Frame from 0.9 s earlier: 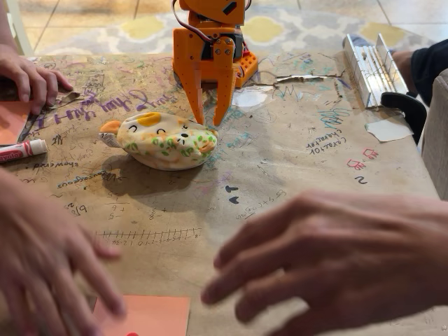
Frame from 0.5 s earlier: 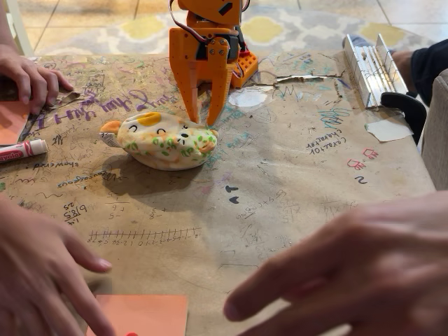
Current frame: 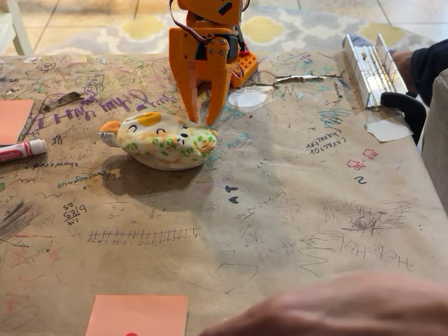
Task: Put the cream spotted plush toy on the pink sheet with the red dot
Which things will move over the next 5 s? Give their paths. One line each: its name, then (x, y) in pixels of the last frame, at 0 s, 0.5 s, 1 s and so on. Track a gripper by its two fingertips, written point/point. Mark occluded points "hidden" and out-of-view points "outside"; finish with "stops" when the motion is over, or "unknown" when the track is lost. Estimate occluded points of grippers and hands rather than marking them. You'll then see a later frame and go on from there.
cream spotted plush toy: (162, 141) (162, 141) (162, 141) (162, 141) (166, 157) (171, 189) (175, 233) (179, 278) (180, 286) stops
orange robot gripper: (194, 124)/(210, 126) (206, 125)/(230, 125) (192, 106)/(233, 103) (162, 73)/(225, 67) (148, 128)/(203, 130) (145, 168)/(198, 173) (149, 197)/(204, 203) (153, 227)/(210, 233) (121, 223)/(161, 233) (196, 129)/(211, 130) (195, 116)/(204, 115)

